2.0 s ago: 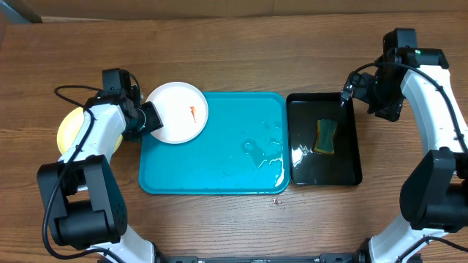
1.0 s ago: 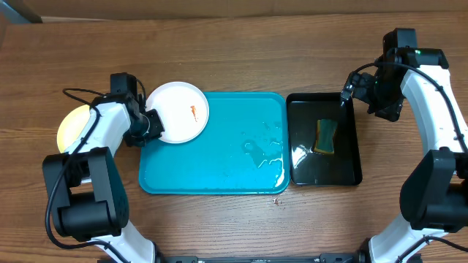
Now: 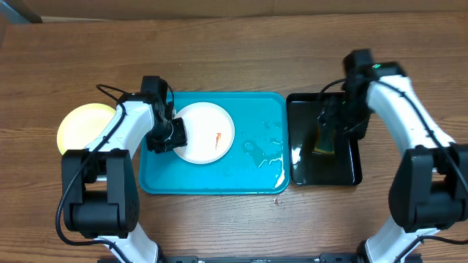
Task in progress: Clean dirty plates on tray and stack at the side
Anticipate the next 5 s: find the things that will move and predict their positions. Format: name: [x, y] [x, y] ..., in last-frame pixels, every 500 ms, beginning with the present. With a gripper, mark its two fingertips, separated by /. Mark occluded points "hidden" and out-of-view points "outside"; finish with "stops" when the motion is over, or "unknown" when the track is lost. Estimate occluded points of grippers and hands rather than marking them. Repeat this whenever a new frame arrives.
white plate: [203, 133] [204, 132] [204, 132] [204, 131] [205, 131] [208, 133] [215, 136] [219, 138] [223, 139] stops
green and yellow sponge: [325, 137] [325, 139] [324, 142] [323, 144] [323, 145] [323, 147] [319, 145] [314, 138] [305, 132] [284, 136] [263, 140]
robot's left gripper: [173, 148]/[186, 144] [172, 146]/[186, 141] [172, 145]/[186, 141] [174, 138]/[186, 134] [165, 125]/[183, 121] [172, 130]/[175, 130] [184, 147]/[191, 145] [190, 138]/[190, 137] [191, 146]/[191, 146] stops
robot's right gripper: [320, 128]/[344, 137] [320, 138]/[335, 143] [324, 146]/[327, 147] [319, 134]/[331, 137] [321, 138]/[327, 139] [324, 141]/[325, 141] [321, 138]/[322, 138] [321, 127]/[321, 127] [294, 118]/[294, 118] [247, 112]/[247, 112] [245, 125]/[245, 125]

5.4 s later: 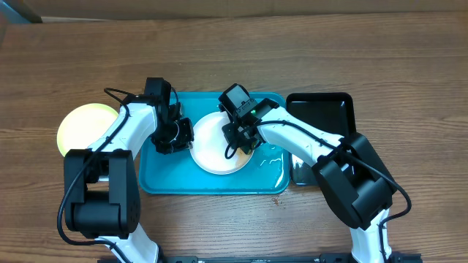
white plate: [222, 142] [223, 141] [223, 140] [223, 140] [222, 140] [222, 138] [232, 124] [253, 107] [248, 108] [192, 110] [110, 117]
green and yellow sponge: [246, 142] [231, 132] [245, 130] [279, 135] [313, 139] [320, 140] stops
robot's left gripper: [191, 146]/[191, 146] [191, 146]/[191, 146] [187, 148]/[195, 145] [187, 147]/[195, 144] [189, 144]/[197, 141] [200, 142]/[200, 142] [191, 116]/[191, 116] [226, 101]/[226, 101] [236, 99]/[236, 99] [139, 99]/[140, 99] [43, 141]/[43, 141]
robot's right gripper: [236, 138]/[236, 138] [218, 141]/[218, 141] [279, 111]/[279, 111] [318, 132]/[324, 133] [322, 108]/[353, 116] [336, 100]/[370, 111] stops

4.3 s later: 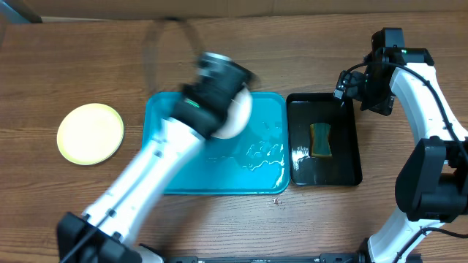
white plate: [219, 107] [138, 115] [81, 123] [91, 133] stops
robot's left gripper: [189, 92]/[189, 92] [53, 137]/[53, 137] [60, 150]/[60, 150] [63, 156]/[79, 127] [115, 122]/[136, 103] [105, 127]/[130, 108] stops
robot's right gripper: [336, 97]/[369, 108] [336, 97]/[369, 108] [336, 97]/[369, 108] [336, 97]/[369, 108] [336, 97]/[369, 108] [342, 80]/[379, 92] [446, 139]/outside [459, 199]/outside [381, 141]/[427, 137] [350, 143]/[387, 143] [346, 147]/[382, 147]

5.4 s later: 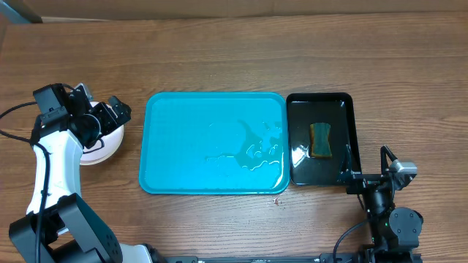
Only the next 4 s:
robot's left gripper: [104, 128]/[129, 109] [107, 103]/[140, 90] [101, 129]/[148, 125] [97, 144]/[149, 150] [125, 149]/[164, 147] [125, 157]/[162, 151] stops

